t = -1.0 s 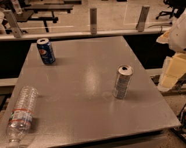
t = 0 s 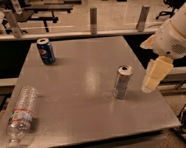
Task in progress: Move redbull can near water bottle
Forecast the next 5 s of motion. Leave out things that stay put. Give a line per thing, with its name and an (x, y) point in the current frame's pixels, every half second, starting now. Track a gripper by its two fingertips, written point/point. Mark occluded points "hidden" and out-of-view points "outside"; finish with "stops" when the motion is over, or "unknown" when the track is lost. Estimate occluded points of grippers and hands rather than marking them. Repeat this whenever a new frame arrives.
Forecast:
slim silver Red Bull can: (123, 82) (123, 82) (123, 82) (121, 81) (117, 79) (108, 79) (92, 85) (75, 90) (61, 96) (54, 95) (52, 95)
robot gripper: (146, 90)/(141, 46) (134, 96)/(129, 51) (128, 95)/(124, 55) (123, 91)/(120, 58) (117, 82)/(115, 60) (107, 79)/(105, 64) (90, 84)/(87, 69) (72, 90)/(70, 73) (57, 96)/(55, 79) (51, 97)/(47, 78) (52, 101)/(44, 75)

